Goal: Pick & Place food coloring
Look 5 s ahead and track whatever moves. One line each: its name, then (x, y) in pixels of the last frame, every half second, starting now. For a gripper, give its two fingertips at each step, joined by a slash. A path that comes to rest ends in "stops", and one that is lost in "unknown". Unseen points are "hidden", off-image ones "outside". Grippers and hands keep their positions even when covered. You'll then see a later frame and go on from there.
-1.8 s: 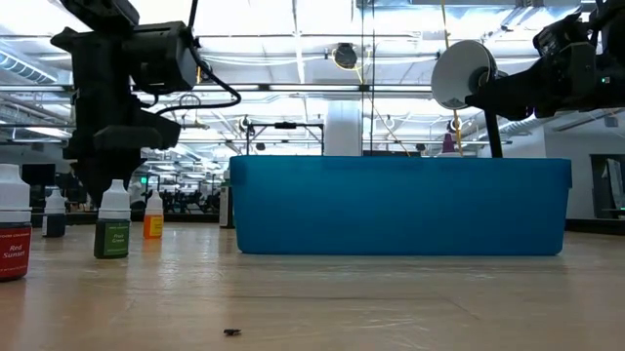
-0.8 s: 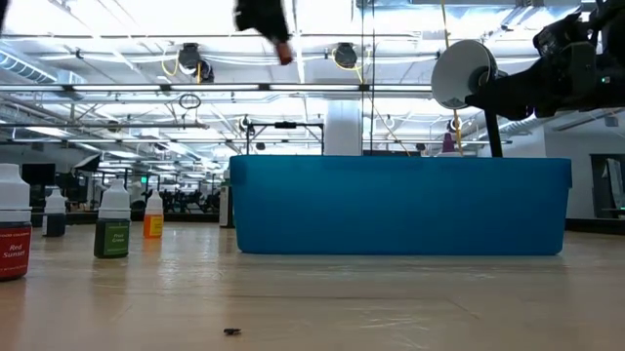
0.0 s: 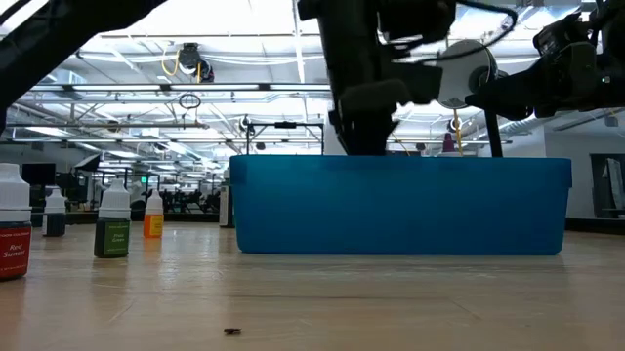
orange food coloring bottle: (153, 215) (153, 215) (153, 215) (153, 215) (153, 215) (153, 215) (153, 215) (153, 215) (153, 215) (178, 183) (280, 47)
robot's left gripper: (378, 192)/(380, 193) (383, 210)/(385, 211) (379, 209)/(385, 213) (326, 109)/(328, 103) (209, 144)/(201, 140) (156, 203)/(145, 206) (162, 220)/(154, 223) (162, 221)/(155, 223) (162, 221)/(156, 223) (185, 182)/(183, 181) (294, 57)/(293, 54)

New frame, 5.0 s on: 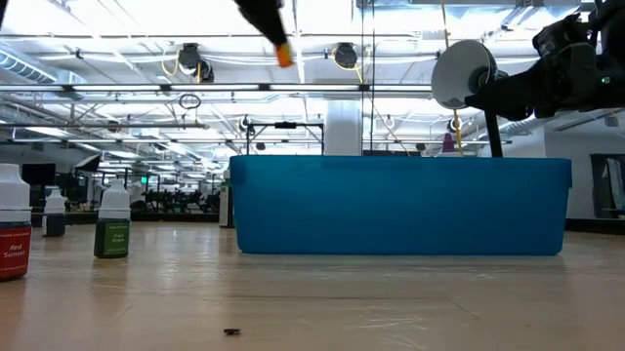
dark blue food coloring bottle: (55, 214) (55, 214) (55, 214) (55, 214) (55, 214) (55, 214) (55, 214) (55, 214) (55, 214) (75, 194) (173, 140)
robot's left gripper: (290, 53)/(289, 49) (300, 188)/(297, 188) (311, 221)/(309, 221) (315, 204)/(310, 204) (231, 126)/(223, 119) (93, 180)/(106, 180) (47, 208)/(60, 212) (49, 217)/(59, 223) (40, 218)/(48, 224) (68, 219)/(69, 221) (179, 122)/(180, 119)

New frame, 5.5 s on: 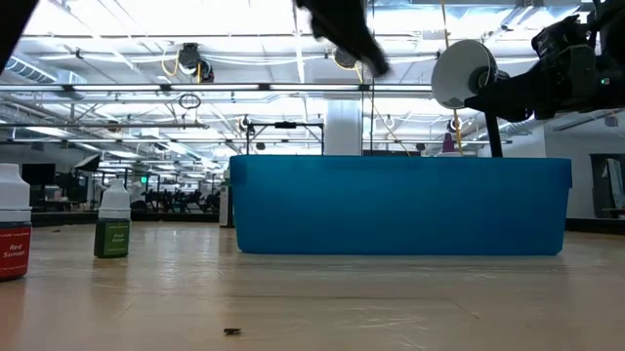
robot's left gripper: (374, 61)/(375, 56) (393, 182)/(394, 182) (385, 215)/(388, 217) (384, 205)/(392, 206) (275, 103)/(277, 105) (57, 157)/(65, 158) (1, 201)/(3, 202) outside outside (35, 199)/(33, 197) (282, 73)/(284, 69)

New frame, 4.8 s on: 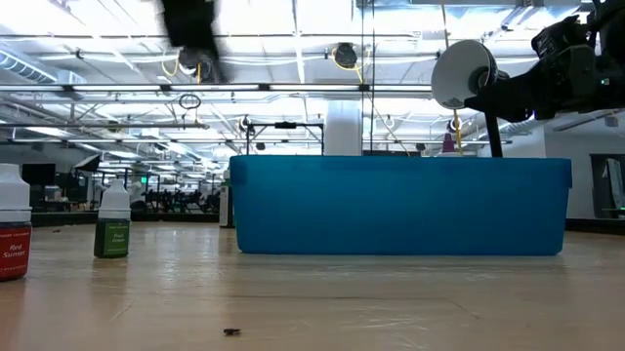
dark food coloring bottle: (214, 62) (273, 92) hidden hidden hidden hidden hidden hidden hidden hidden hidden
robot's left gripper: (228, 69)/(229, 62) (293, 152)/(296, 151) (342, 141)/(344, 137) (341, 192)/(342, 190) (334, 207)/(336, 206) (337, 224)/(340, 224) (352, 150)/(360, 136) (198, 111)/(175, 102) (121, 199)/(93, 210) (127, 217)/(100, 229) (121, 219)/(105, 226)

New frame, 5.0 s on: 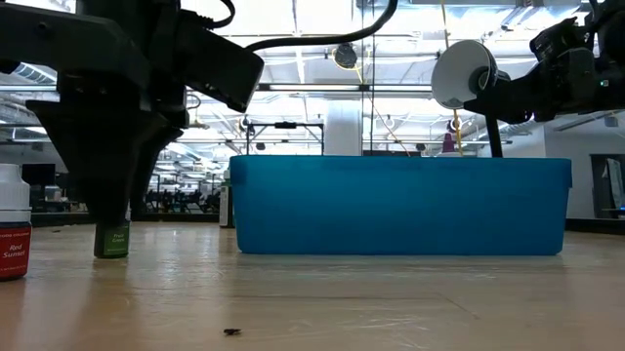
green food coloring bottle: (113, 221) (150, 158) (273, 87) hidden hidden hidden hidden hidden hidden hidden hidden
robot's left gripper: (121, 219)/(105, 226) (154, 162)/(148, 163) (276, 95)/(276, 93) (286, 182)/(286, 182) (278, 215)/(277, 218) (278, 163)/(277, 161) (102, 64)/(113, 48) outside outside outside outside

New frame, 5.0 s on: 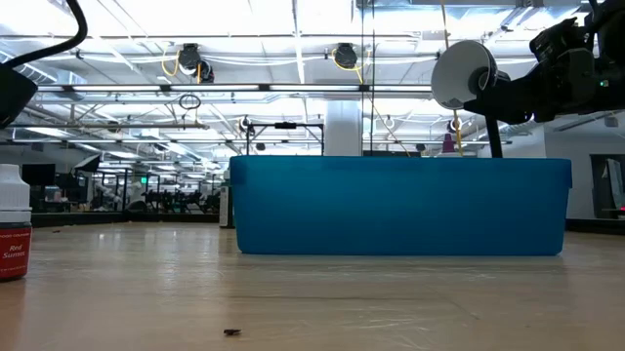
robot's left gripper: outside outside (96, 135)/(97, 128) (285, 129)/(286, 125) (284, 193)/(284, 193) (275, 217)/(277, 217) (287, 176)/(293, 169) (208, 57)/(179, 21) (85, 161)/(3, 153) (53, 192)/outside (65, 217)/outside

